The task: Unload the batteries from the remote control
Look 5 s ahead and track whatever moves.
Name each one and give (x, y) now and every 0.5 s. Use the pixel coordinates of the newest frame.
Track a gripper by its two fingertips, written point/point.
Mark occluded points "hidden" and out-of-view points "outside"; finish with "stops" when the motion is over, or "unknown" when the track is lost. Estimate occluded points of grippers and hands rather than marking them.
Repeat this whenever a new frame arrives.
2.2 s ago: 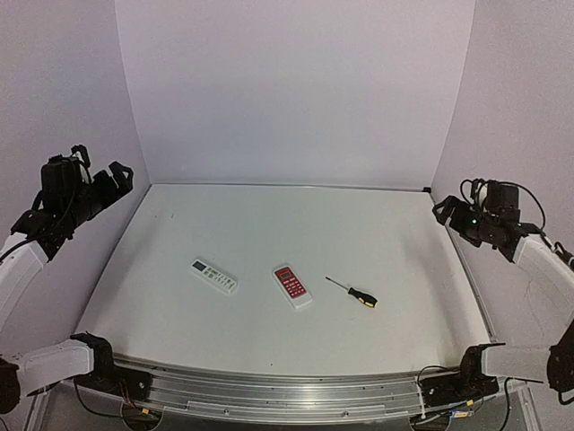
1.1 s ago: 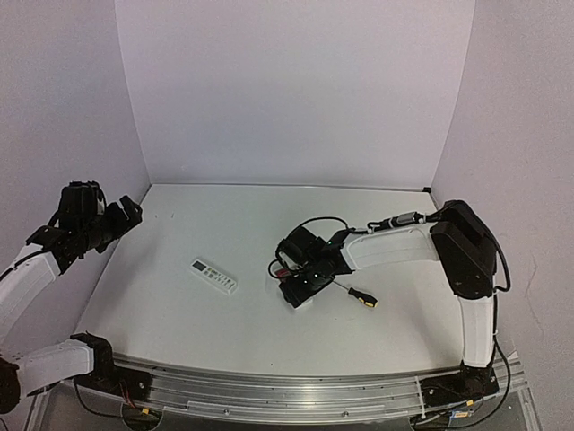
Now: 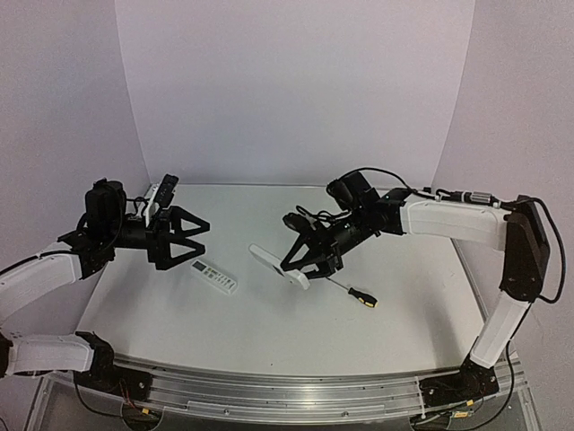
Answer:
white remote control with red face: (279, 267) (265, 259) (263, 257) (266, 252) (268, 245) (265, 241) (265, 240) (265, 241) (265, 244) (264, 247) (261, 251)
white battery cover: hidden (290, 274) (288, 273) (290, 268) (294, 251) (290, 239) (291, 238) (293, 239) (295, 242) (295, 247) (305, 257)
robot's left gripper: (207, 224)/(203, 247) (237, 222)/(214, 255) (250, 243)/(230, 265) (248, 241)/(243, 246) (250, 251)/(249, 253) (245, 243)/(245, 242) (246, 245)/(247, 244) (246, 245)/(247, 244) (246, 249)/(247, 248) (244, 253)/(245, 252) (245, 254)/(247, 253)
robot's right gripper: (284, 267)/(291, 277) (277, 258)/(279, 273) (275, 256)/(276, 271) (276, 254)/(276, 270) (303, 233)/(316, 245) (291, 250)/(308, 254) (284, 244)/(298, 246) (288, 242)/(292, 243) (291, 246)/(295, 247) (289, 251)/(294, 252) (292, 254)/(297, 255)

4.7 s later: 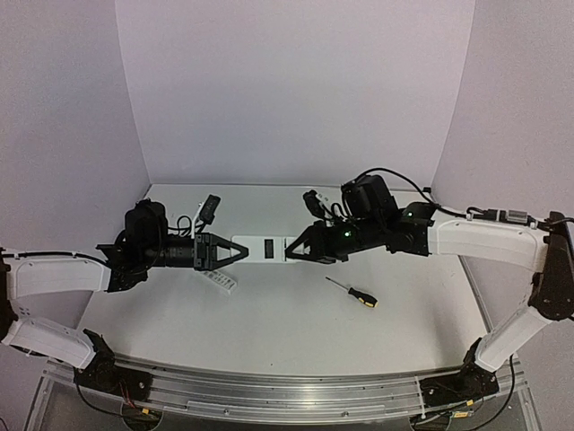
white remote control with red face: (264, 249) (258, 252) (268, 275) (285, 288) (291, 293) (288, 295) stops
white battery cover: (295, 249) (314, 265) (351, 272) (370, 277) (375, 287) (379, 295) stops
small black battery: hidden (284, 253) (293, 279) (307, 295) (313, 302) (309, 302) stops
small black battery: hidden (279, 253) (288, 278) (303, 294) (309, 300) stops
robot's left gripper: (245, 253)/(246, 252) (241, 255)/(243, 255) (248, 272)/(251, 271) (273, 285)/(275, 284) (277, 291)/(279, 289) (265, 295)/(278, 290) (243, 279)/(271, 274) (214, 241)/(246, 234) (186, 241)/(218, 233) (188, 247)/(221, 239) (193, 250)/(224, 242)
robot's right gripper: (290, 252)/(295, 253) (308, 259)/(309, 259) (336, 264)/(337, 264) (371, 270)/(372, 271) (373, 282)/(373, 282) (376, 288)/(378, 290) (385, 288)/(400, 301) (378, 286)/(402, 283) (354, 298)/(371, 285) (354, 308)/(364, 296) (356, 304)/(359, 299)

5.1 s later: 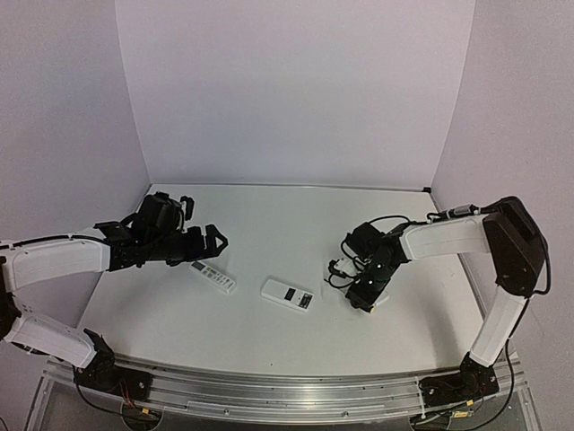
black and yellow screwdriver: (351, 295) (334, 286) (326, 291) (324, 291) (322, 291) (316, 274) (319, 253) (319, 251) (320, 249) (350, 263) (362, 279)
robot's left gripper: (195, 251)/(226, 243) (247, 264)/(263, 257) (287, 270)/(292, 264) (293, 271)/(295, 269) (294, 272)/(294, 271) (279, 257)/(279, 257) (280, 242)/(280, 242) (280, 239)/(280, 239) (281, 245)/(281, 240) (259, 256)/(282, 248) (262, 277)/(289, 274)
robot's right gripper: (355, 304)/(359, 300) (339, 297)/(342, 293) (332, 302)/(333, 298) (328, 301)/(329, 298) (324, 303)/(332, 290) (331, 280)/(350, 278) (323, 250)/(331, 258) (321, 249)/(325, 256) (326, 250)/(327, 252) (353, 264)/(357, 266) (365, 280)/(369, 281)

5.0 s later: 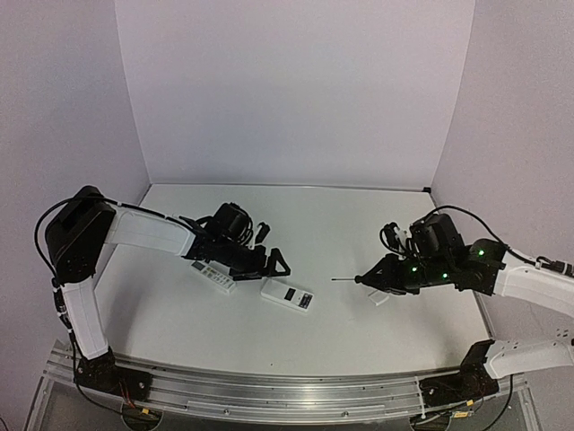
black and yellow screwdriver: (362, 279) (364, 281) (361, 283) (341, 277) (335, 278) (334, 279) (332, 280) (332, 283) (330, 282) stops
robot's left gripper: (261, 276)/(288, 273) (265, 288)/(290, 283) (262, 300)/(286, 294) (247, 291)/(273, 287) (255, 294)/(277, 292) (260, 295)/(277, 295) stops
robot's right gripper: (364, 279)/(369, 281) (366, 281)/(371, 282) (362, 283)/(367, 283) (342, 276)/(347, 276) (336, 278)/(342, 277) (335, 280)/(340, 279) (332, 279)/(337, 279) (332, 284)/(338, 283) (330, 282)/(336, 281) (325, 284)/(331, 282) (329, 288)/(334, 287)

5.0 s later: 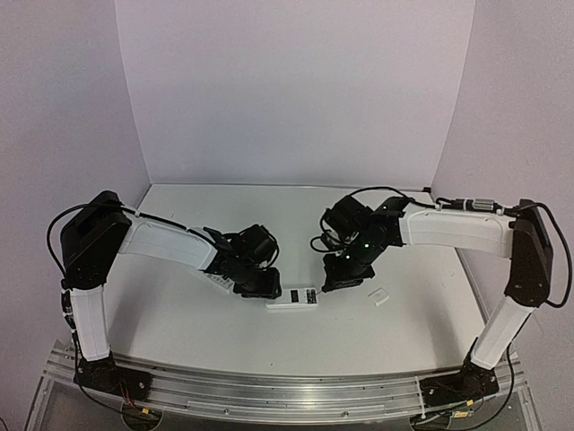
black and yellow screwdriver: (328, 286) (336, 289) (339, 294) (338, 294) (343, 286) (348, 276) (356, 280) (365, 283) (374, 286) (359, 289) (309, 283)
small black battery: (314, 296) (314, 296) (315, 294) (324, 280) (323, 277) (324, 277) (324, 277) (324, 277) (324, 277) (324, 277) hidden
small black battery: (309, 296) (309, 296) (309, 295) (309, 289) (309, 288) (309, 288) (305, 284) hidden hidden (274, 295) (274, 295)
robot's left gripper: (264, 294)/(279, 295) (264, 293)/(278, 294) (264, 293)/(277, 293) (263, 292)/(275, 293) (263, 291)/(276, 292) (259, 292)/(277, 293) (273, 305)/(296, 306) (293, 317)/(315, 319) (307, 313)/(329, 315) (262, 279)/(281, 277) (253, 296)/(264, 295)
robot's right gripper: (329, 288)/(334, 287) (335, 290)/(340, 291) (339, 296)/(343, 297) (337, 294)/(340, 296) (339, 281)/(342, 283) (348, 279)/(352, 280) (356, 280)/(360, 281) (365, 284)/(370, 285) (374, 287)/(379, 288) (359, 290)/(363, 291) (308, 283)/(313, 283)

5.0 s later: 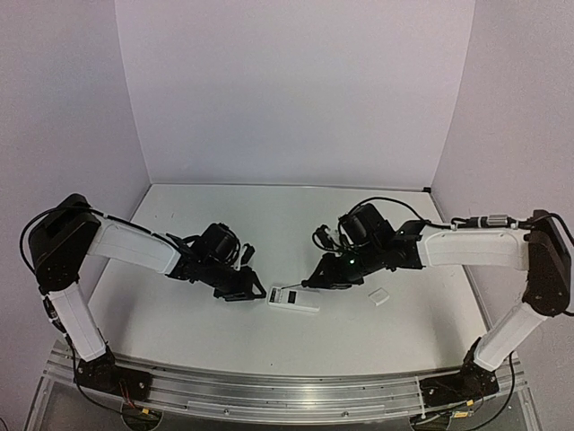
black and yellow screwdriver: (309, 283) (301, 285) (301, 288) (300, 290) (298, 291) (300, 291) (300, 289) (300, 286) (315, 276) (364, 275) (391, 282)
robot's left gripper: (254, 296)/(264, 295) (255, 298)/(264, 296) (261, 298)/(268, 297) (263, 299)/(268, 298) (268, 297)/(268, 297) (267, 297)/(268, 297) (268, 296)/(268, 296) (260, 301)/(260, 300) (255, 288)/(263, 287) (280, 256)/(297, 274) (291, 283)/(303, 307)
robot's right gripper: (311, 283)/(315, 283) (302, 285)/(307, 285) (302, 289)/(307, 289) (302, 291)/(307, 292) (300, 292)/(305, 292) (300, 297)/(305, 297) (302, 299)/(306, 301) (299, 287)/(301, 289) (312, 277)/(315, 278) (363, 276)/(368, 277) (390, 284)/(395, 284)

